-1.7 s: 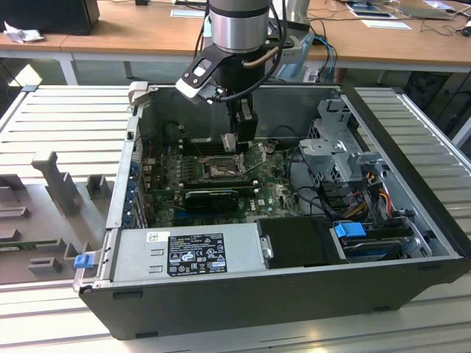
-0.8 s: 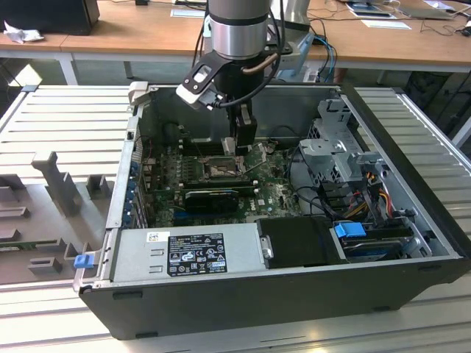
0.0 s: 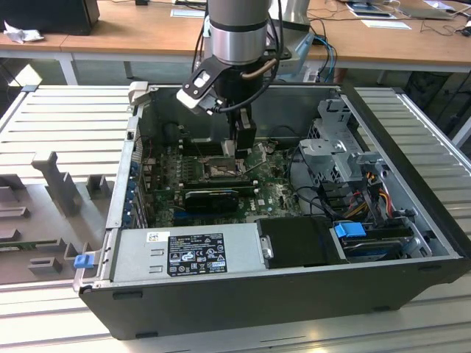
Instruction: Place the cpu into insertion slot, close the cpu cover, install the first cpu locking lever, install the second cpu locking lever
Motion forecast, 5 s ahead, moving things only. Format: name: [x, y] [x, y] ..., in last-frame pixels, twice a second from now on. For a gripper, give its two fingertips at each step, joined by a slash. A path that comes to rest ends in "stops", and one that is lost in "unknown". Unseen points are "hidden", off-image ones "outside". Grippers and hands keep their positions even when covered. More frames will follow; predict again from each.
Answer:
silver CPU chip: [236, 148] [236, 150] [236, 152] [236, 154] [235, 155] [235, 156] [235, 157] [235, 158] [232, 158] [230, 159] [227, 159]
gripper: [240, 159]/[236, 143] [240, 161]/[236, 145] [240, 163]/[235, 147] [240, 165]/[235, 149] [239, 166]/[235, 150] [239, 167]/[235, 151] [239, 167]/[235, 151] [238, 169]/[235, 153] [235, 170]/[232, 154] [232, 170]/[229, 155] [229, 169]/[227, 154]

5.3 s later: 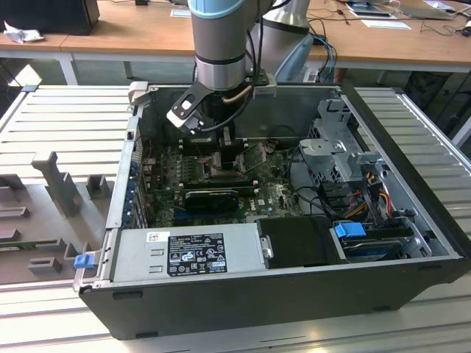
gripper: [227, 169]/[225, 154] [225, 173]/[223, 158] [225, 175]/[223, 161] [225, 176]/[223, 162] [225, 176]/[223, 161] [225, 176]/[223, 159] [225, 173]/[223, 158] [224, 166]/[224, 164] stops

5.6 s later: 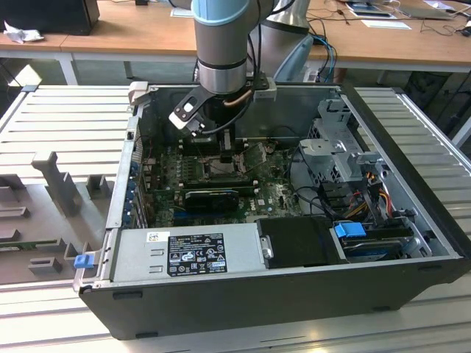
gripper: [226, 163]/[226, 162] [227, 160]/[227, 160] [227, 157]/[227, 157] [228, 156]/[228, 156] [228, 154]/[228, 153] [229, 153]/[229, 153] [229, 149]/[229, 148] [231, 148]/[231, 148] [232, 148]/[232, 148] stops

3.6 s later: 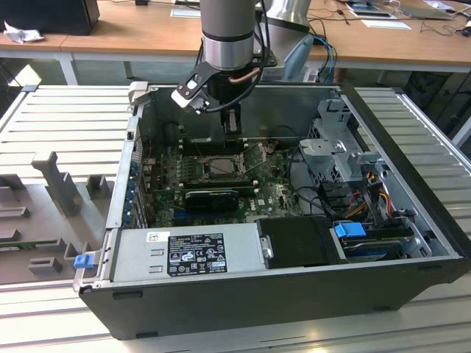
gripper: [231, 148]/[231, 148] [232, 148]/[232, 148] [234, 148]/[234, 148] [235, 148]/[235, 148] [236, 148]/[236, 148] [238, 148]/[238, 148] [240, 148]/[240, 148] [242, 148]/[242, 147] [247, 148]/[247, 147] [250, 147]/[250, 147] [252, 144]/[252, 144]

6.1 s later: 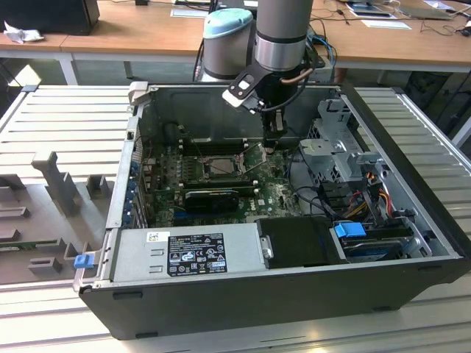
metal CPU socket cover: [253, 157] [253, 157] [253, 157] [252, 157] [251, 156] [250, 156] [248, 155] [247, 155] stops
gripper: [269, 148]/[269, 148] [275, 150]/[274, 149] [274, 153]/[274, 153] [271, 153]/[271, 153] [268, 153]/[268, 153] [266, 154]/[265, 153] [262, 154]/[262, 153] [261, 154]/[261, 153] [259, 154]/[259, 153] stops

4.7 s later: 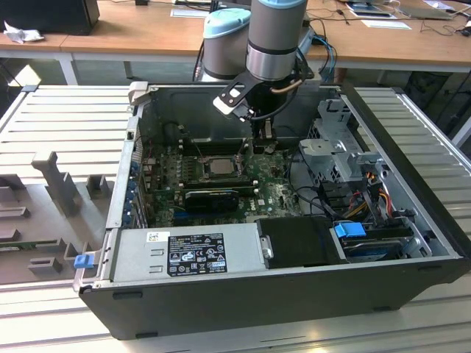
metal CPU socket cover: [244, 154] [243, 154] [242, 153] [240, 153] [238, 153] [230, 160] [222, 166] stops
gripper: [257, 154]/[257, 154] [255, 154]/[255, 154] [251, 154]/[251, 154] [250, 154]/[249, 154] [247, 154]/[247, 154] [243, 154]/[243, 154] [242, 154]/[242, 154] [241, 157]/[241, 156] [237, 158]/[237, 158] [231, 159]/[231, 158] [227, 159]/[227, 159]

